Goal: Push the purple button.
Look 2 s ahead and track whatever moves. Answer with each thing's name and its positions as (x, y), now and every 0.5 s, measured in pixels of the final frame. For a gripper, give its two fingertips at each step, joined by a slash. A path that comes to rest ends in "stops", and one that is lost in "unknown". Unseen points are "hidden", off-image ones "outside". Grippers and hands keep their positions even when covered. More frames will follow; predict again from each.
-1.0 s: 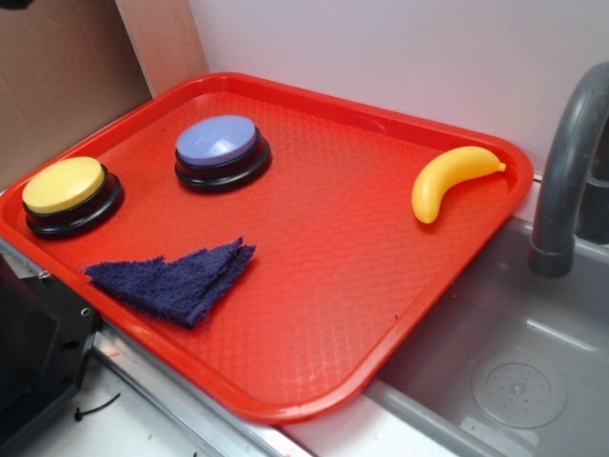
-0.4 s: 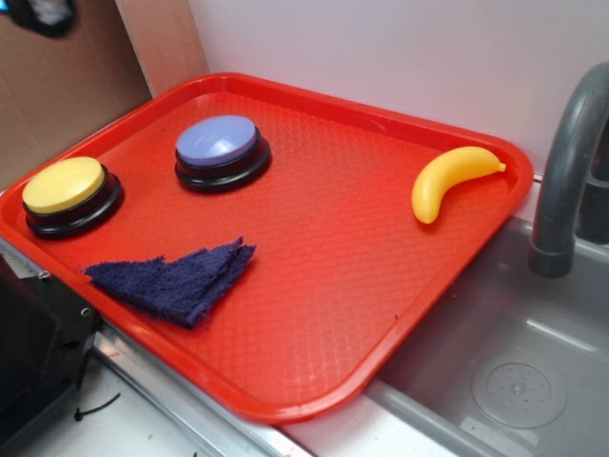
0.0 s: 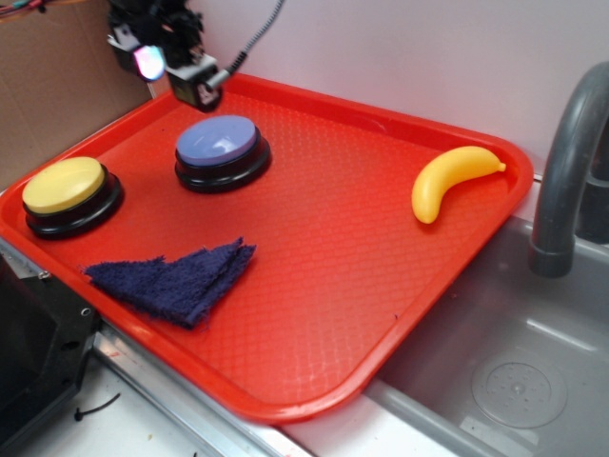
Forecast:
robot's right gripper: (150, 81)/(198, 102) (186, 111)/(231, 131) (175, 117)/(221, 138) (151, 77)/(200, 96) (137, 56)/(187, 73)

